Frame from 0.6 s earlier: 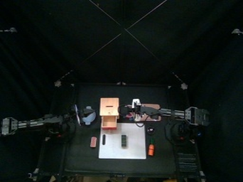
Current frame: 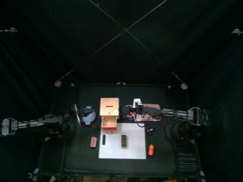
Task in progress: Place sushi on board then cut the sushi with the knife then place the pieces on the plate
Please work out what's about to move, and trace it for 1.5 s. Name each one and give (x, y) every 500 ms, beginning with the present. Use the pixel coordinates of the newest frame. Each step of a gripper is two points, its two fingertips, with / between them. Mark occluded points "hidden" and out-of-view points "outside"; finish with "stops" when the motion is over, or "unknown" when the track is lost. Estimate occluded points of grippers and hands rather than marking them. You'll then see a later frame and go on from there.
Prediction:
red plastic knife: (128, 115) (131, 106) (131, 115) (128, 121)
left gripper: (95, 110)/(94, 111) (95, 110)/(94, 111) (102, 112)/(102, 116) (112, 118)/(112, 123)
right gripper: (129, 115)/(129, 113) (134, 107)/(135, 105) (139, 116)/(139, 115) (136, 121)/(136, 120)

